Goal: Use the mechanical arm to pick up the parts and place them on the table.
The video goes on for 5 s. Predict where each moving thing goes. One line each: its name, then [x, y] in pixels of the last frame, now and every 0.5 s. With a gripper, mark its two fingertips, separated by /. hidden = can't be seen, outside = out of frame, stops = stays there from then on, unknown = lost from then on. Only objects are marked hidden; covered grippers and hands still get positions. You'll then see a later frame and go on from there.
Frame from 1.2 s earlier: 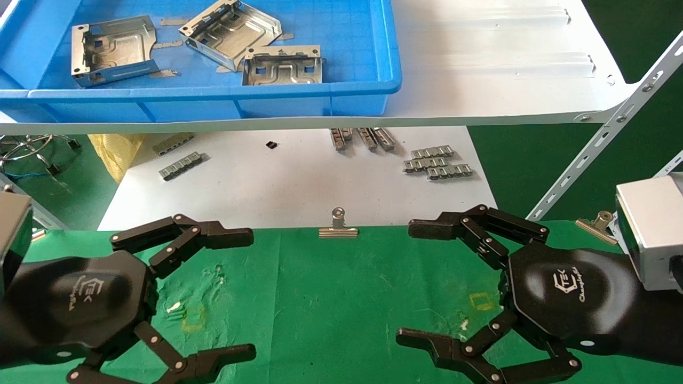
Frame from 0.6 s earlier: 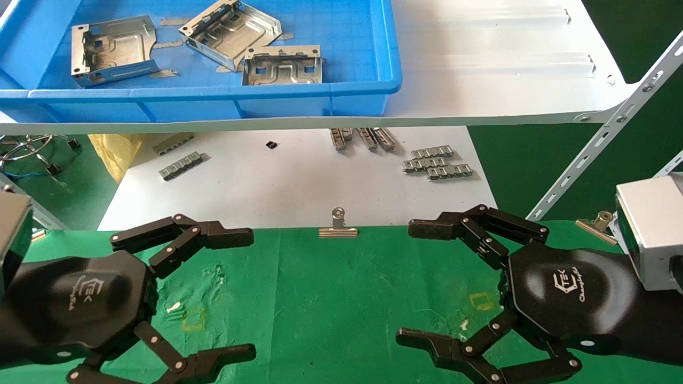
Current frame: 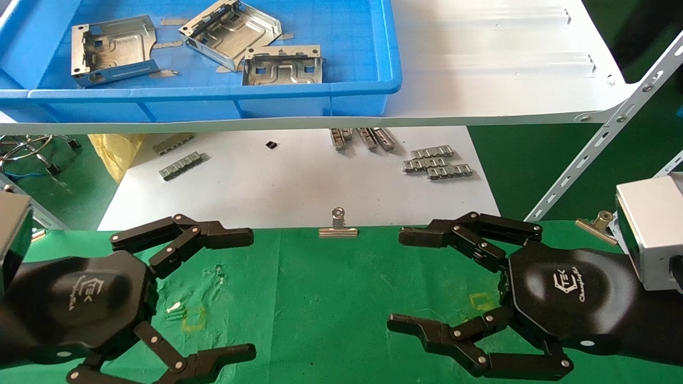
silver metal bracket: [231, 33] [231, 33] [231, 33] [231, 33] [231, 33] [231, 33] [232, 30] [253, 19] [273, 53] [249, 134] [222, 202]
robot's left gripper: [251, 340]/[250, 246] [252, 335]/[251, 240] [267, 147]/[249, 80] [269, 14]/outside [250, 15]/outside [235, 20]/outside [226, 14]/[208, 1] outside [273, 2]/outside [240, 133]/[239, 123] [207, 253]/[209, 245]
robot's right gripper: [432, 314]/[434, 244] [424, 295]/[426, 256] [421, 280]/[422, 269] [421, 276]/[421, 272] [421, 276]/[421, 272] [421, 276]/[421, 272] [421, 276]/[421, 272] [421, 276]/[421, 272] [421, 278]/[421, 271] [423, 290]/[424, 260] [431, 311]/[433, 245]

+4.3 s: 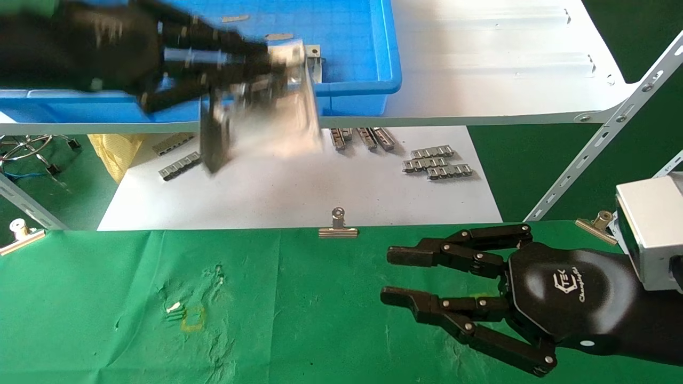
silver metal bracket: [260, 107] [233, 175] [205, 243] [177, 311] [188, 314] stops
robot's left gripper: [255, 68]/[253, 58] [217, 215]/[218, 207] [199, 283]/[201, 276] [199, 288]/[200, 284] [204, 285]/[207, 271] [213, 276]/[212, 240] [220, 285]/[218, 234] [240, 291]/[237, 232] [252, 299]/[248, 232] [254, 317]/[251, 237] [251, 345]/[250, 249]
robot's right gripper: [422, 284]/[423, 265] [427, 303]/[429, 251] [436, 319]/[437, 241] stops

